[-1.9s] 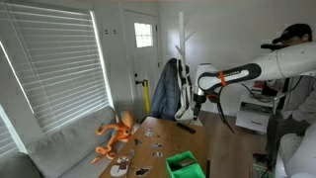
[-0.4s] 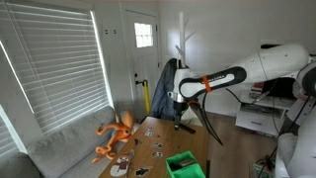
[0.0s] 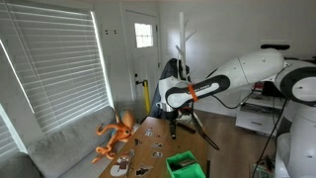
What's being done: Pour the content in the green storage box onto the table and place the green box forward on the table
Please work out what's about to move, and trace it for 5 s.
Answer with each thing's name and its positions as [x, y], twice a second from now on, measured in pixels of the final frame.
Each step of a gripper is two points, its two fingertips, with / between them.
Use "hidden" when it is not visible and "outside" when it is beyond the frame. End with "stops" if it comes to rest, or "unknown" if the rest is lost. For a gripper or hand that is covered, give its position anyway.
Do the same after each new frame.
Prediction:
green storage box: [185, 169] [185, 169] [185, 169] [185, 169] [185, 169] [185, 169] [185, 168] [184, 164] [185, 151] [184, 136] [179, 132]
small orange carton: [187, 163] [187, 163] [187, 163] [187, 163] [187, 163] [187, 163] [186, 162] [186, 158] [188, 145] [189, 130] hidden
dark blue toy car: [175, 167] [175, 167] [175, 167] [175, 167] [175, 167] [175, 167] [175, 165] [175, 161] [177, 146] [178, 131] hidden
gripper: [174, 129]/[174, 138] [175, 126]/[175, 135] [174, 132]/[177, 142] [175, 140]/[184, 152] [173, 143]/[181, 156] [171, 152]/[176, 162] [171, 156]/[173, 159] [172, 155]/[173, 155] [178, 134]/[178, 135] [180, 123]/[180, 124] [175, 116]/[175, 117]

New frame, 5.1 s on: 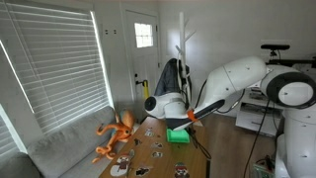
green storage box: [178, 132] [174, 128] [171, 124] [171, 118] [171, 112] [173, 110] [178, 113] [182, 115] [180, 115] [175, 111] [169, 109]
small orange carton: hidden hidden [172, 120] [167, 123] [162, 127] [157, 133] [151, 143] [145, 152] [142, 157] stops
gripper: [173, 118]/[173, 118] [167, 112]/[167, 113] [165, 112]/[165, 112] [162, 111]/[162, 112] [159, 106]/[159, 107] [169, 93]/[169, 94] [180, 98]/[180, 98] [179, 104]/[179, 105] [186, 102]/[185, 102] [181, 101]/[181, 102] [171, 101]/[171, 101]

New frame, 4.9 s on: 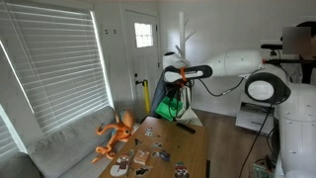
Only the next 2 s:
green storage box: [169, 108] [165, 114] [169, 121] [168, 121] [162, 119]
gripper: [172, 100]/[172, 100] [167, 108]/[167, 108] [169, 117]/[169, 117] [171, 116]/[170, 116] [165, 113]/[165, 113]

